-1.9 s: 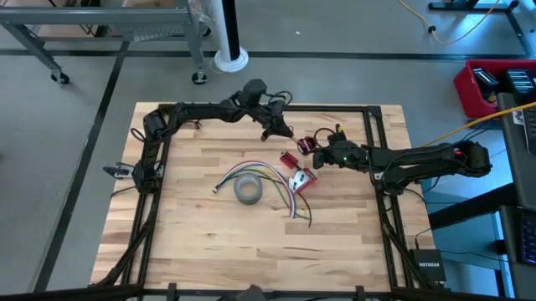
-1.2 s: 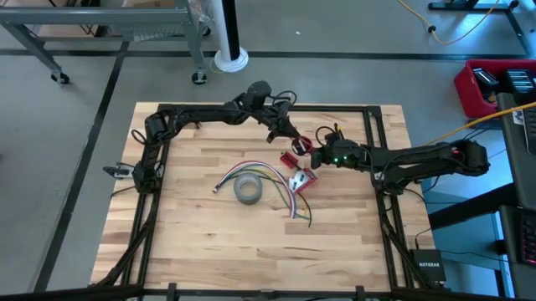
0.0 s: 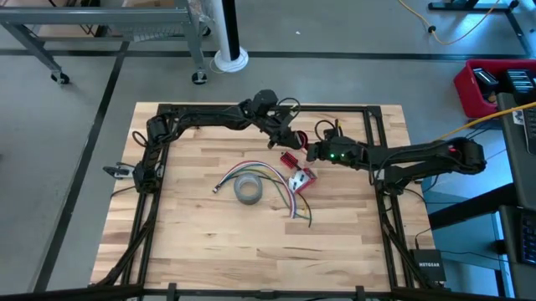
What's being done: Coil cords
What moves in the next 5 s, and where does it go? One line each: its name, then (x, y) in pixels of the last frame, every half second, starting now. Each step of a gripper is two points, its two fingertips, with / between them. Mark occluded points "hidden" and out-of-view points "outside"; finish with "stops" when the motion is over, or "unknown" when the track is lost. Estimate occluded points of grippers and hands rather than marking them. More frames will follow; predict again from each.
black spool of red wire: (300, 140) (299, 140) (299, 137) (299, 135) (298, 134) (299, 132) (299, 130) (300, 130) (302, 129) stops
thin red wire: (304, 141) (304, 142) (306, 147) (308, 153) (309, 155) (309, 154) (309, 153) (308, 146) (311, 140) stops
robot's right gripper: (303, 144)/(303, 144) (303, 145)/(303, 145) (304, 142)/(304, 142) (304, 139)/(304, 139) (304, 136)/(304, 136) (303, 137)/(304, 137) (302, 135)/(302, 135) (302, 135)/(302, 135) (309, 132)/(309, 132) stops

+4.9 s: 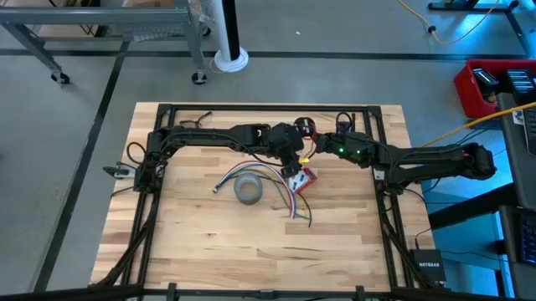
black spool of red wire: (304, 128) (304, 128) (309, 132) (317, 135) (312, 140) stops
thin red wire: (313, 140) (314, 140) (316, 145) (325, 150) stops
robot's left gripper: (297, 149)/(299, 155) (296, 145)/(297, 148) (271, 137)/(272, 139) (274, 143)/(275, 145) (289, 143)/(290, 144) (300, 138)/(301, 138) (301, 141)/(302, 142) (302, 145)/(303, 146) (302, 142)/(303, 143) (305, 140)/(306, 142) (306, 142)/(307, 143)
robot's right gripper: (309, 133)/(309, 133) (309, 133)/(309, 133) (314, 137)/(314, 137) (322, 140)/(322, 140) (316, 144)/(316, 144) stops

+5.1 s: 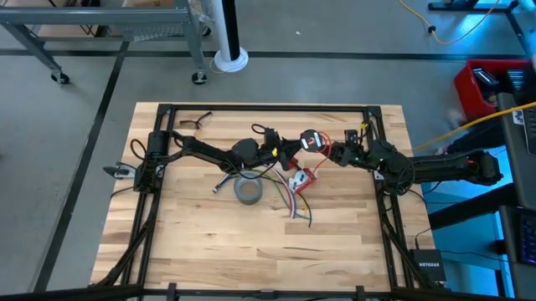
robot's left gripper: (306, 143)/(306, 143) (306, 146)/(306, 146) (306, 149)/(306, 149) (301, 152)/(301, 152) (301, 154)/(302, 154) (302, 156)/(303, 159) (302, 158)/(304, 162) (311, 158)/(312, 162) (315, 161)/(317, 166) stops

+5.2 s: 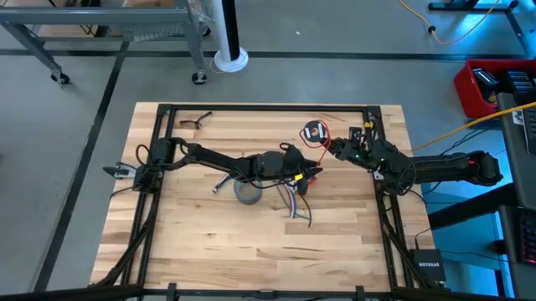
thin red wire: (320, 145) (320, 145) (322, 145) (323, 145) (325, 145) (324, 146) (323, 146) (321, 146) (314, 145) (312, 144) (308, 142)
robot's left gripper: (321, 164)/(322, 168) (321, 168)/(321, 168) (320, 171)/(320, 171) (317, 176)/(317, 176) (316, 178)/(316, 178) (316, 177)/(316, 177) (312, 180)/(312, 180) (307, 180)/(307, 180) (301, 161)/(301, 161) (297, 150)/(297, 150) (294, 145)/(294, 145)

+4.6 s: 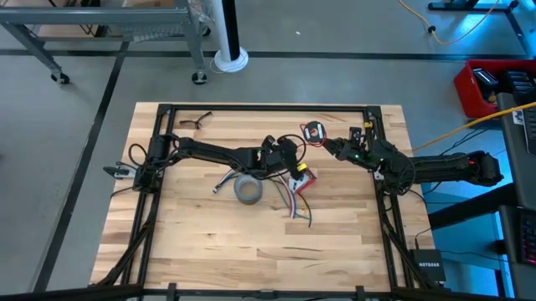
thin red wire: (312, 144) (307, 142) (303, 140) (302, 141) (300, 144) (300, 145) (302, 145) (304, 144) stops
robot's left gripper: (296, 149)/(296, 149) (293, 144)/(293, 144) (288, 139)/(288, 139) (288, 146)/(288, 146) (278, 151)/(278, 151) (275, 154)/(275, 154) (274, 160)/(274, 160) (285, 160)/(285, 160) (297, 148)/(297, 148) (301, 143)/(301, 143) (305, 153)/(306, 154)

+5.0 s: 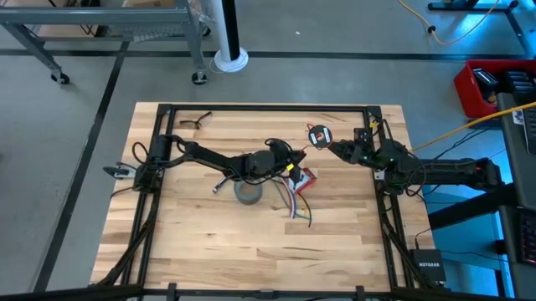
thin red wire: (307, 145) (310, 146) (312, 147) (315, 149) (318, 150) stops
robot's left gripper: (305, 153)/(306, 154) (307, 151)/(310, 156) (309, 145)/(312, 151) (314, 142)/(317, 147) (313, 145)/(316, 150) (314, 150)/(316, 155) (318, 154)/(321, 160) (321, 153)/(323, 158) (321, 152)/(323, 157) (322, 155)/(323, 157) (323, 156)/(323, 156)

